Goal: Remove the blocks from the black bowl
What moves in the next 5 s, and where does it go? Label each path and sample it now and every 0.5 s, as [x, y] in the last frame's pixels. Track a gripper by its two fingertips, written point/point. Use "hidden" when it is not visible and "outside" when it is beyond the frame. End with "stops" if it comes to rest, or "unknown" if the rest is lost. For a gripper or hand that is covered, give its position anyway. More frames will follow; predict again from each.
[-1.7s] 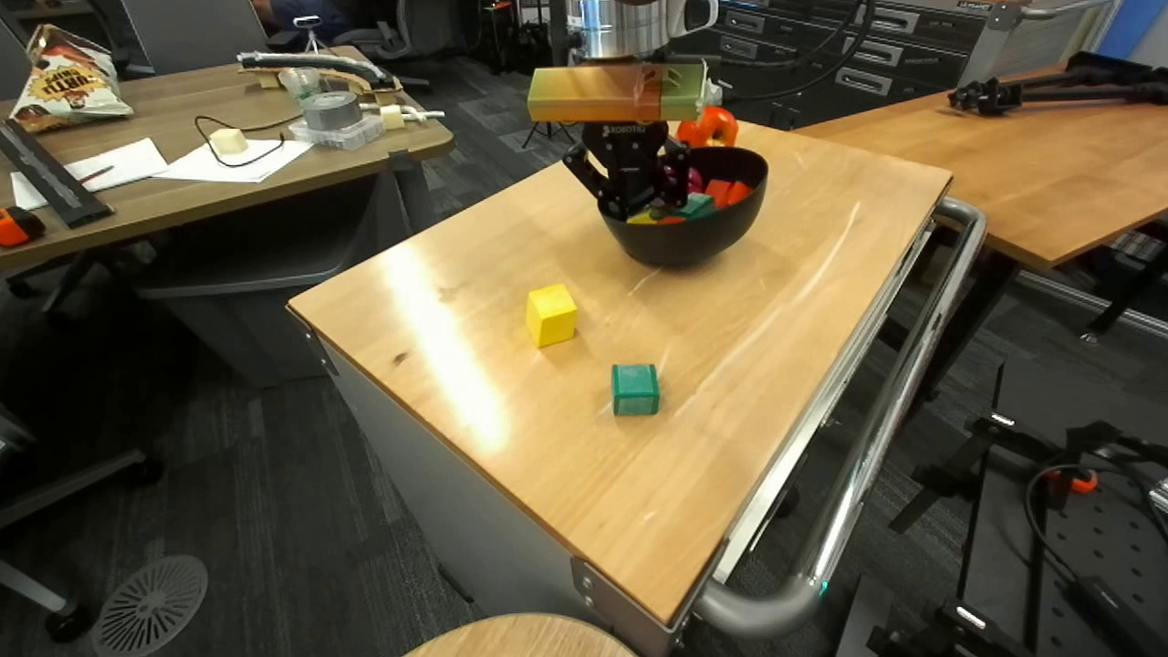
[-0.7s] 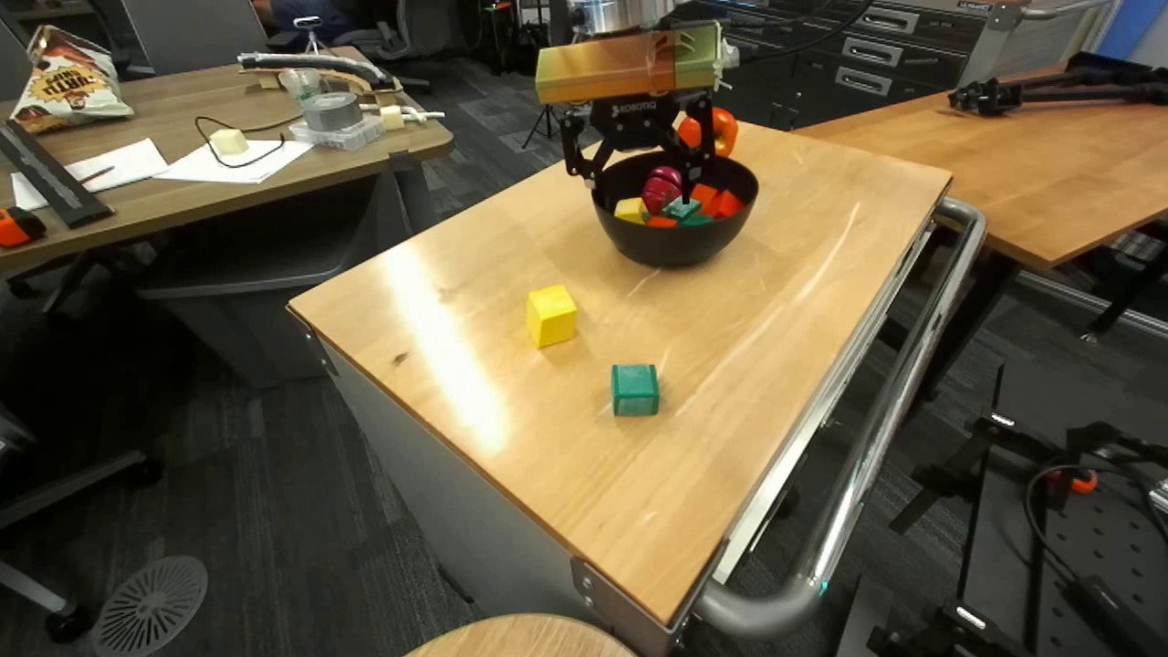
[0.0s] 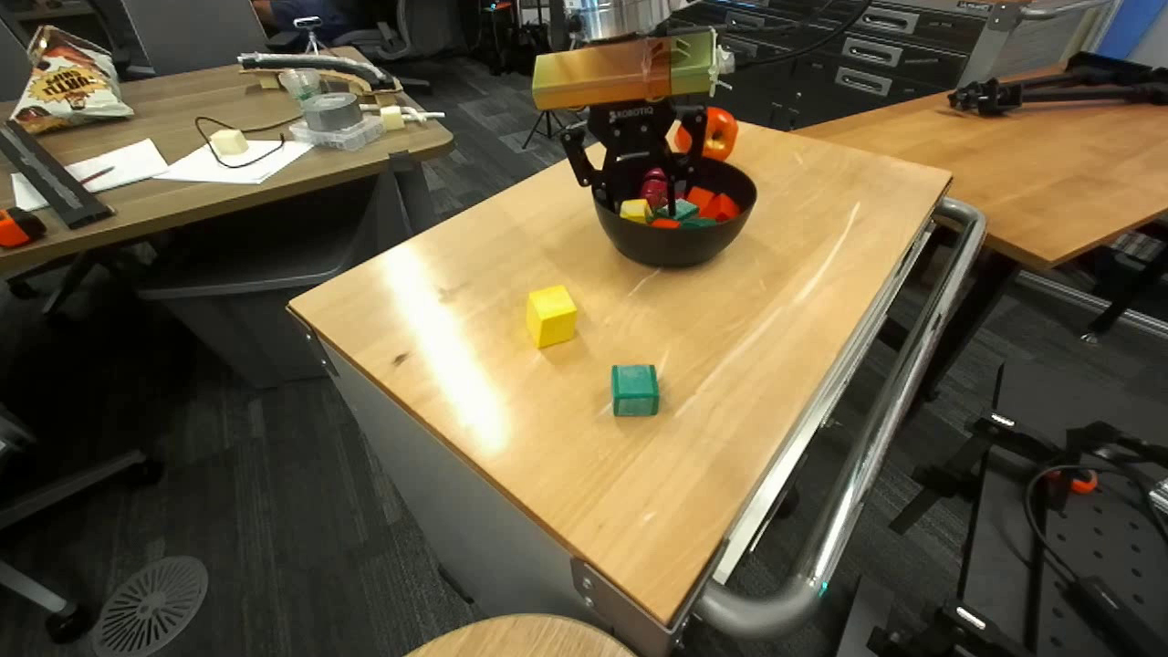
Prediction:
yellow prism block: [635, 214] [637, 215] [637, 211] [622, 182] [608, 153] [550, 125] [475, 120] [454, 140] [462, 169] [469, 199] [485, 222]
toy radish with green leaves: [655, 186] [657, 186] [658, 186] [649, 185] [640, 183] [606, 169] [502, 170] [447, 190] [490, 203] [533, 216] [547, 219]
gripper: [670, 213]/[619, 218] [671, 214]/[620, 222] [657, 215]/[622, 223] [653, 216]/[622, 223] [636, 179]/[605, 186] [568, 87]/[532, 89] [490, 128]/[450, 132] [462, 100]/[421, 103] [474, 154]/[436, 160] [487, 192]/[451, 197] [502, 210]/[466, 216]

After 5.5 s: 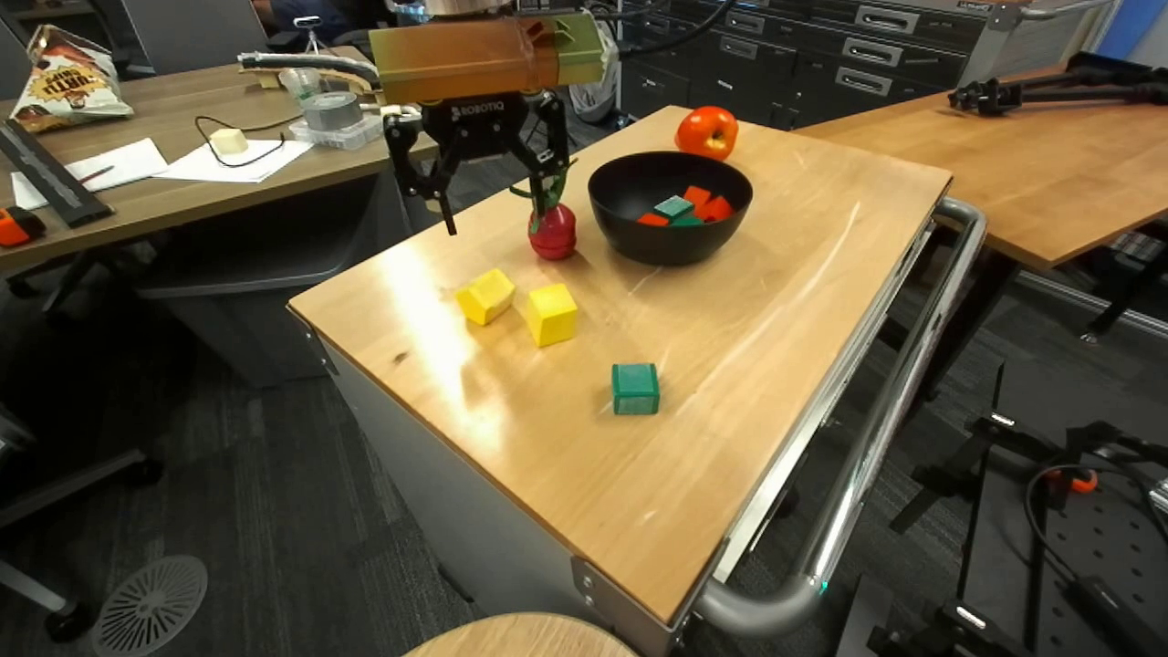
small teal cube: [673, 212] [673, 212] [673, 212] [673, 212] [673, 212] [673, 212] [673, 212] [673, 212] [663, 207] [650, 198] [641, 182]
dark green prism block: [686, 223] [686, 223] [686, 223] [686, 223] [686, 223] [686, 223] [686, 223] [686, 223] [687, 224] [679, 224] [661, 224]
small red-orange block: [717, 210] [717, 210] [717, 210] [717, 210] [717, 210] [717, 210] [717, 210] [717, 210] [710, 209] [696, 209] [683, 212]
gripper: [535, 214]/[457, 231] [588, 127]/[503, 154] [678, 47]/[601, 64] [688, 64]/[613, 81] [721, 103]/[648, 116] [716, 163]/[643, 172] [704, 184]/[644, 191] [716, 189]/[642, 202] [701, 216]/[634, 228] [671, 236]/[643, 239] [657, 232]/[637, 234]

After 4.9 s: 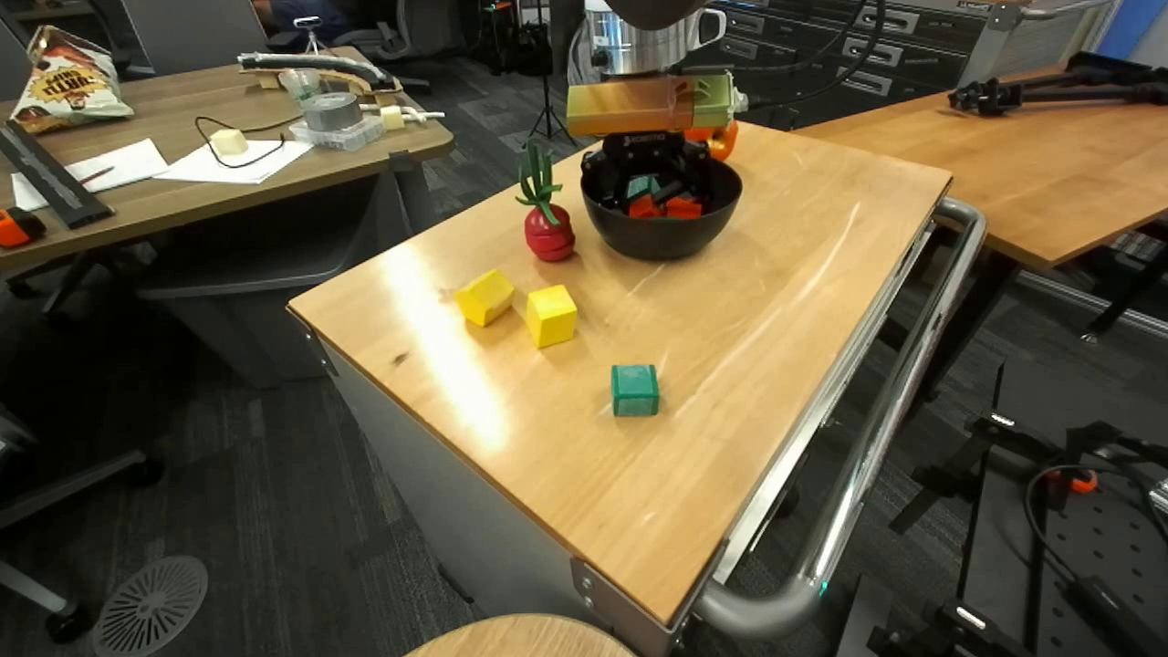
small teal cube: [642, 190] [635, 128] [736, 85] [795, 126] [799, 173] [796, 184] stops
red block: [644, 212] [639, 157] [741, 115] [798, 154] [797, 199] [792, 208] stops
gripper: [659, 234]/[639, 236] [649, 181]/[628, 181] [746, 88]/[721, 86] [809, 189]/[787, 187] [802, 217]/[777, 213] [807, 149]/[738, 131] [729, 33]/[639, 0] [673, 146]/[609, 139] [661, 201]/[618, 201] [674, 215]/[620, 219] [679, 226]/[633, 234]

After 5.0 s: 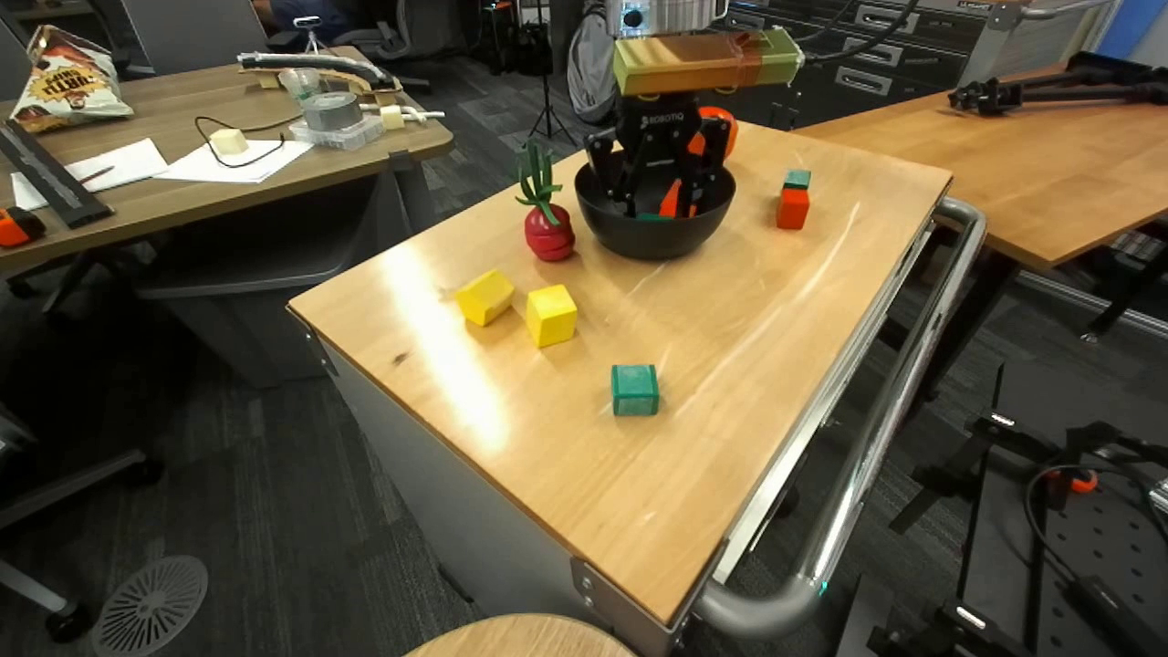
dark green prism block: [652, 223] [648, 196] [645, 169] [647, 134] [712, 45] [733, 136] [726, 246] [736, 305] [735, 330] stops
gripper: [679, 226]/[633, 234] [669, 237]/[630, 247] [656, 224]/[622, 231] [661, 154]/[623, 157] [735, 71]/[686, 60] [733, 181]/[684, 180] [740, 261]/[698, 268] [750, 302]/[703, 308] [736, 194]/[648, 198] [699, 125]/[611, 126] [706, 125]/[624, 129]

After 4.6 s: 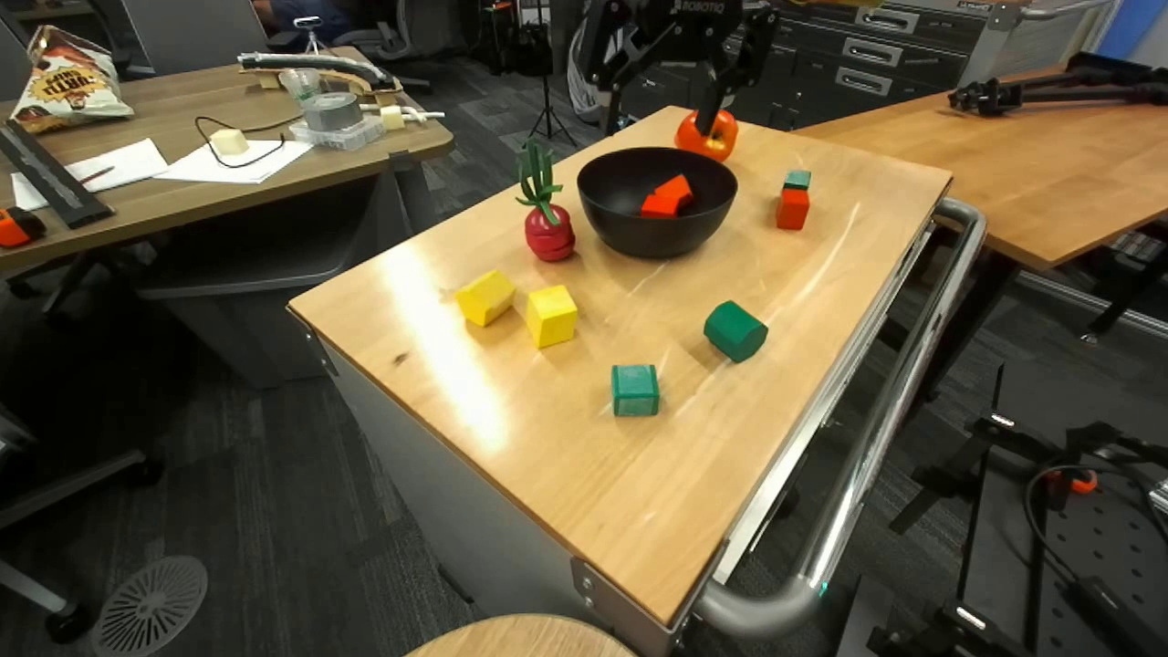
red cube: [673, 192] [673, 192] [673, 192] [673, 192] [673, 193] [664, 193] [633, 181] [666, 145] [752, 134] [799, 188] [845, 241]
small red-orange block: [659, 208] [659, 208] [659, 208] [659, 208] [659, 208] [654, 203] [640, 196] stops
gripper: [697, 132]/[609, 133] [710, 129]/[629, 132] [709, 154]/[633, 151] [709, 182]/[634, 179] [702, 206]/[625, 210] [681, 221]/[624, 225] [644, 206]/[612, 205] [648, 147]/[614, 143] [832, 134]/[792, 134] [897, 191]/[854, 195] [856, 250]/[814, 252]

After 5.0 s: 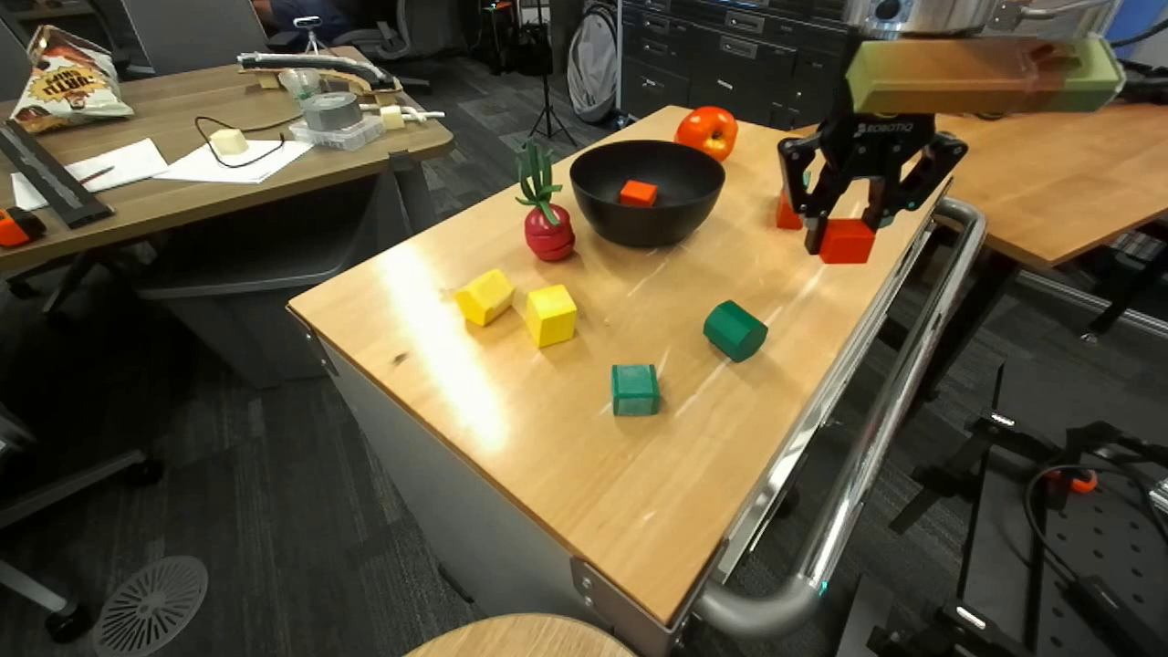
red cube: [845, 241] [800, 260] [787, 263] stops
small red-orange block: [637, 195] [637, 195] [637, 195] [637, 195] [637, 195] [638, 194] [641, 186] [641, 173] [658, 146] [787, 91] [857, 137]
gripper: [856, 250]/[814, 252] [818, 258]/[770, 257] [780, 128]/[690, 117] [691, 73]/[609, 69] [658, 155]/[589, 160] [666, 171]/[599, 179] [671, 198]/[614, 205] [655, 205]/[620, 208] [669, 152]/[635, 160] [816, 70]/[777, 80] [886, 165]/[845, 172]

